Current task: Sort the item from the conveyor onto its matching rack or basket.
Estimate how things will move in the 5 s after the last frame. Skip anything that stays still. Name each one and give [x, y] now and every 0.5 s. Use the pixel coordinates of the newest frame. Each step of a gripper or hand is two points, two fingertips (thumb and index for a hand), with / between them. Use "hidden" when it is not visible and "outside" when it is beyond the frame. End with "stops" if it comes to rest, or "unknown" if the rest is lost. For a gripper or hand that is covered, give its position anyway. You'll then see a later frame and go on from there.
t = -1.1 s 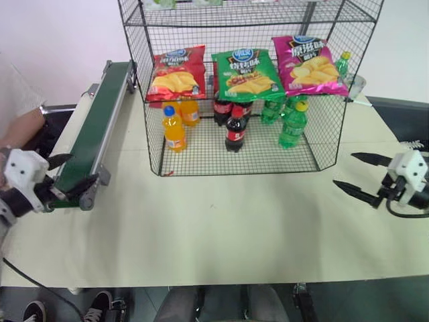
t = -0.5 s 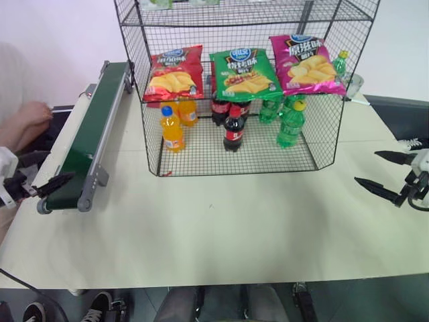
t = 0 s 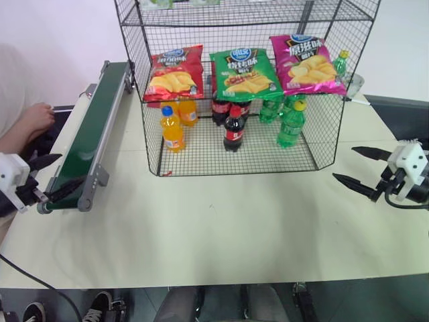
red chip bag: [175, 74] [175, 74] [131, 58] [58, 35] [112, 66] [114, 79] [105, 94] [97, 114] [88, 134] [81, 154] [73, 171]
left gripper: [63, 155]/[87, 176] [68, 152]/[92, 174] [75, 156]/[100, 177] [75, 162]/[100, 185] [42, 177]/[69, 202] [8, 202]/[31, 225] [16, 205]/[36, 227] [28, 206]/[47, 227] [34, 204]/[54, 224] [38, 204]/[55, 219] [45, 204]/[58, 211]
right gripper: [351, 148]/[332, 174] [341, 149]/[323, 173] [336, 149]/[318, 173] [325, 152]/[308, 176] [292, 158]/[278, 186] [267, 172]/[260, 204] [259, 170]/[255, 206] [256, 170]/[251, 205] [253, 169]/[248, 204] stops
hand on the right: outside [86, 83]/[97, 110] [113, 61]/[125, 95] [29, 45]/[41, 56] [98, 67]/[108, 76] [97, 85]/[106, 96] [45, 92]/[48, 102] [46, 100]/[48, 109] stops

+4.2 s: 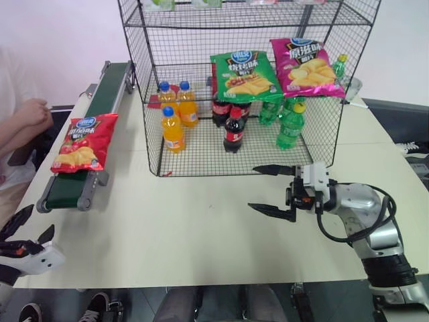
red chip bag: [85, 144] [78, 161] [70, 178] [63, 195] [77, 169] [126, 130] [166, 95] [173, 75] [174, 71] [176, 73] [174, 75]
left gripper: [34, 204]/[54, 224] [41, 204]/[56, 216] [48, 204]/[59, 208] [52, 207]/[60, 204] [66, 178]/[73, 172] [112, 138]/[117, 131] [153, 101]/[157, 94] [164, 78]/[168, 71] [166, 74]/[169, 67] [169, 82]/[167, 60] [162, 100]/[169, 87]
right gripper: [252, 168]/[247, 204] [252, 169]/[247, 204] [251, 169]/[246, 204] [251, 170]/[245, 204] [278, 149]/[266, 179] [295, 136]/[279, 163] [288, 132]/[271, 161] [278, 132]/[261, 163] [277, 133]/[260, 163] [276, 134]/[260, 164] [278, 137]/[262, 167]

